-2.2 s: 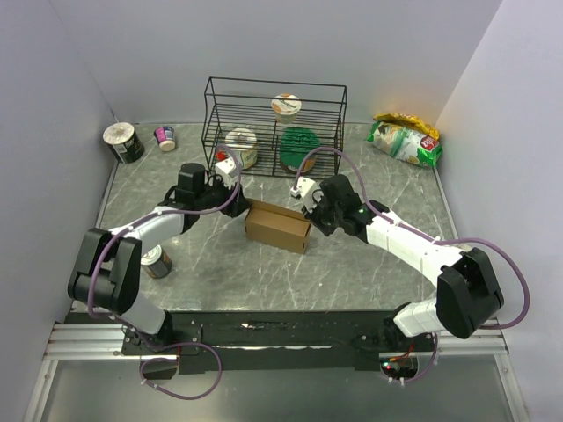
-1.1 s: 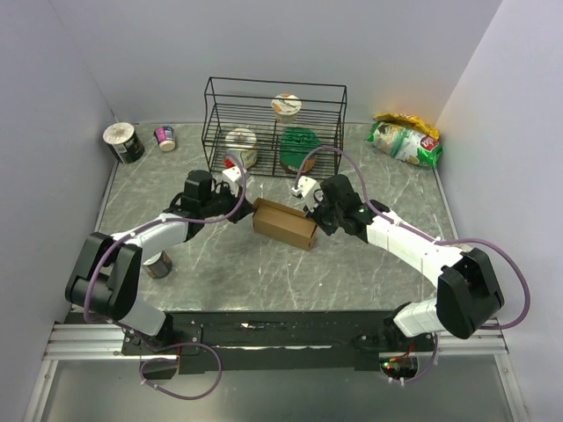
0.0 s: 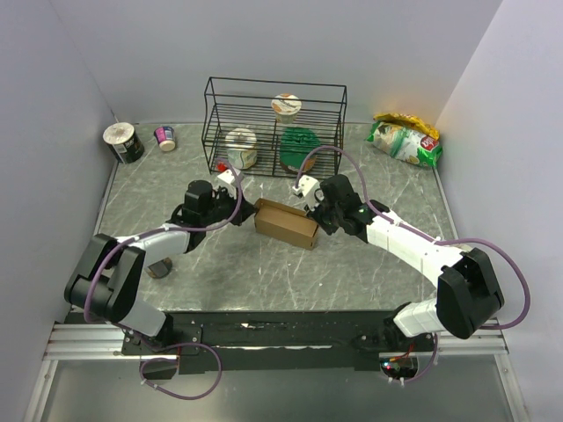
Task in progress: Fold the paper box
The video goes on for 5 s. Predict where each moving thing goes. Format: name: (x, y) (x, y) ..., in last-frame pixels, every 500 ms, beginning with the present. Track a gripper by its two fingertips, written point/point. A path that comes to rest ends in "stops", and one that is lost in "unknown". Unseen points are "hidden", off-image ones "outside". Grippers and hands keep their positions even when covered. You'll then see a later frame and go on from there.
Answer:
robot's right gripper: (319, 222)/(319, 221) (319, 220)/(319, 219) (320, 218)/(321, 218) (321, 219)/(322, 218) (319, 216)/(320, 215) (320, 216)/(320, 215) (324, 219)/(325, 218) (323, 223)/(329, 219) (326, 221)/(335, 216) (328, 221)/(333, 218) (329, 221)/(329, 221)

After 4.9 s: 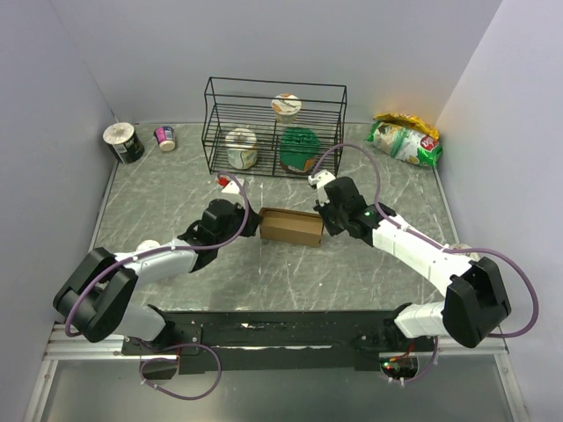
brown cardboard box: (291, 227) (294, 225) (296, 222) (299, 220) (301, 218) stops
robot's left gripper: (261, 218)/(261, 218) (265, 218)/(265, 218) (266, 217)/(266, 217) (269, 217)/(269, 217) (271, 216)/(271, 216) (272, 216)/(272, 216) stops
robot's right gripper: (329, 222)/(329, 222) (329, 218)/(329, 218) (328, 215)/(328, 215) (330, 213)/(330, 213) (332, 210)/(332, 210) (332, 208)/(332, 208) (332, 206)/(332, 206) (333, 206)/(333, 206) (336, 207)/(336, 207) (336, 217)/(336, 217) (329, 230)/(352, 229)

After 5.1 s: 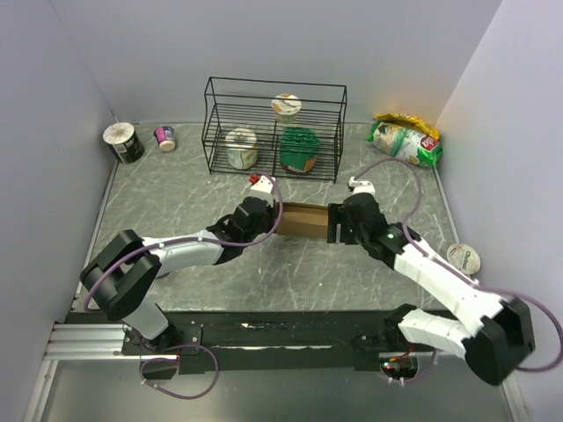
robot's left gripper: (275, 214)/(275, 214) (276, 215)/(276, 215) (276, 215)/(276, 215) (260, 229)/(280, 236) (251, 219)/(275, 228) (265, 198)/(284, 198) (274, 196)/(286, 195) (280, 194)/(283, 194) (280, 197)/(282, 197) (265, 200)/(282, 200) (266, 208)/(281, 205)
robot's right gripper: (329, 231)/(356, 230) (322, 200)/(343, 199) (309, 207)/(322, 207) (310, 208)/(321, 209) (310, 209)/(321, 210) (310, 211)/(321, 211) (310, 211)/(321, 212) stops

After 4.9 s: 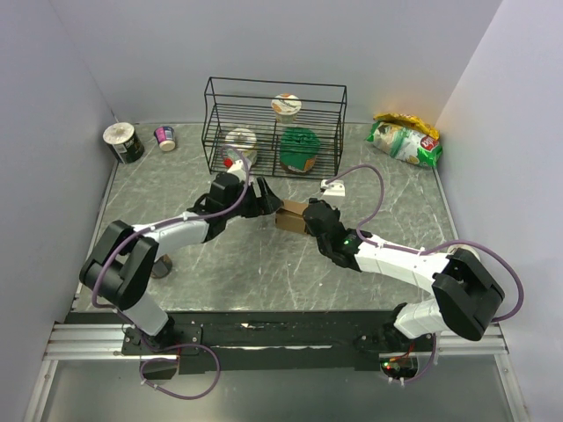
robot's left gripper: (263, 205)/(282, 202) (270, 208)/(281, 205) (274, 207)/(282, 204) (276, 207)/(280, 205) (275, 208)/(279, 207) (276, 209)/(279, 208) (277, 209)/(280, 209) stops
robot's right gripper: (312, 215)/(322, 216) (312, 216)/(322, 216) (312, 216)/(322, 216) (312, 217)/(322, 217) (312, 218)/(322, 218) (312, 218)/(323, 218) (313, 220)/(325, 221) (316, 221)/(335, 221) (335, 219)/(352, 225) (337, 220)/(349, 227) (341, 219)/(348, 224)

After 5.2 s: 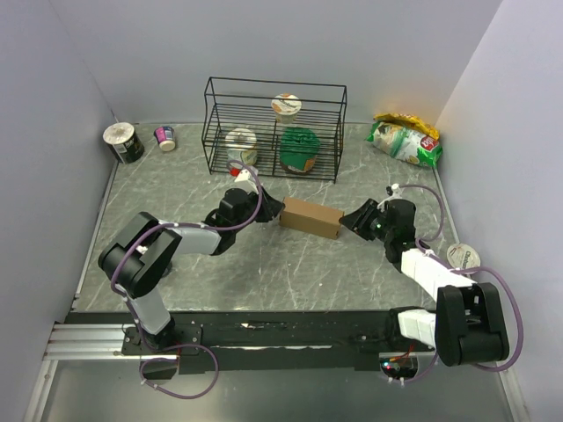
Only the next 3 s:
brown cardboard box: (311, 218) (311, 219) (317, 219) (324, 218) (340, 217) (356, 215) (356, 215)
robot's left gripper: (280, 207)/(283, 207) (279, 214)/(282, 214) (275, 242)/(279, 241) (269, 228)/(287, 229) (319, 226)/(333, 230) (290, 214)/(308, 216) (178, 171)/(203, 163)
robot's right gripper: (342, 219)/(347, 222) (343, 221)/(347, 223) (342, 231)/(362, 235) (318, 222)/(344, 221) (337, 216)/(362, 220) (342, 213)/(368, 216) (357, 202)/(385, 204)

